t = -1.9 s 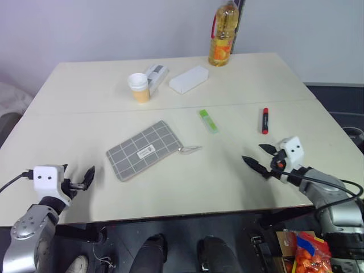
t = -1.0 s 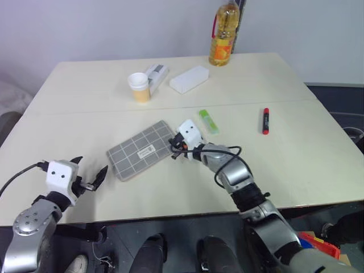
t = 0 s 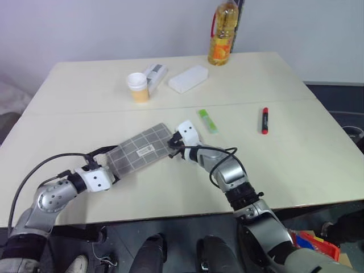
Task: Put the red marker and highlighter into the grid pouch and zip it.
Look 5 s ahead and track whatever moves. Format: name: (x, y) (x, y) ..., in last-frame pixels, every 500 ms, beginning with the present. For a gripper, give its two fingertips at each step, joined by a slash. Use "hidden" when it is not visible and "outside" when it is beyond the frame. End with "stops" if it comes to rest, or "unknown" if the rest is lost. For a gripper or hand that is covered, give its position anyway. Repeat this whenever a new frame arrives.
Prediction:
gray grid pouch: (143, 150) (146, 146) (148, 142) (160, 139) (162, 140) (166, 135) (172, 129) (155, 126) (154, 126) (160, 123) (164, 125)
left gripper: (118, 146)/(126, 172) (130, 151)/(131, 164) (137, 152)/(135, 158) (143, 149)/(143, 154) (147, 149)/(148, 154) (153, 144)/(154, 148) (159, 137)/(160, 141) (139, 136)/(142, 140) (139, 136)/(142, 140) (144, 133)/(147, 135) (148, 134)/(151, 137)
right gripper: (167, 143)/(169, 140) (180, 138)/(190, 133) (193, 141)/(209, 130) (188, 142)/(197, 135) (182, 143)/(185, 140) (170, 150)/(173, 147) (156, 158)/(160, 153) (201, 130)/(213, 120) (209, 129)/(214, 122) (211, 131)/(218, 124) (208, 135)/(216, 128)

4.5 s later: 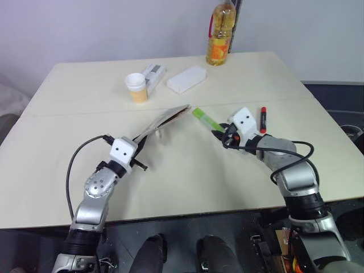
gray grid pouch: (160, 123) (164, 125) (168, 130) (175, 137) (178, 136) (181, 135) (181, 134) (178, 131) (175, 129) (177, 130) (179, 131)
green highlighter: (208, 121) (205, 125) (202, 133) (202, 142) (199, 138) (196, 135) (194, 132) (190, 129) (187, 126) (188, 126) (191, 127)
red and black marker: (265, 121) (265, 121) (265, 121) (265, 121) (265, 121) (265, 121) (258, 122) (242, 125) (225, 129) (216, 131) (208, 134)
left gripper: (144, 133)/(147, 135) (148, 134)/(151, 137) (152, 138)/(154, 142) (159, 144)/(159, 149) (161, 144)/(163, 149) (164, 144)/(166, 149) (164, 143)/(166, 148) (160, 140)/(163, 144) (156, 137)/(160, 140) (157, 138)/(161, 142) (159, 139)/(162, 143)
right gripper: (211, 131)/(218, 124) (208, 135)/(216, 128) (206, 142)/(213, 134) (212, 147)/(218, 137) (227, 139)/(237, 129) (243, 131)/(255, 121) (248, 127)/(261, 119) (240, 131)/(248, 124) (231, 135)/(235, 129) (223, 138)/(227, 131) (215, 139)/(218, 132)

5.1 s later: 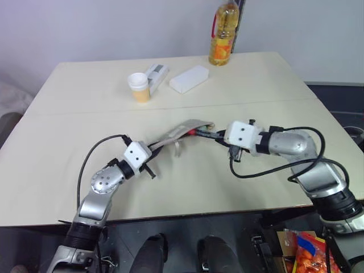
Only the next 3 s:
gray grid pouch: (182, 133) (189, 139) (190, 126) (196, 124) (194, 125) (187, 129) (180, 139)
green highlighter: (193, 130) hidden (205, 122) hidden hidden hidden hidden
red and black marker: (206, 134) (193, 140) (196, 125) hidden hidden hidden hidden
left gripper: (161, 142)/(164, 146) (172, 146)/(174, 151) (168, 133)/(173, 135) (173, 129)/(178, 131) (170, 129)/(174, 132) (161, 132)/(166, 136) (151, 134)/(160, 149)
right gripper: (214, 139)/(216, 132) (188, 144)/(198, 131) (203, 138)/(213, 113) (184, 137)/(193, 127) (199, 128)/(204, 125) (221, 127)/(225, 122) (224, 138)/(233, 126)

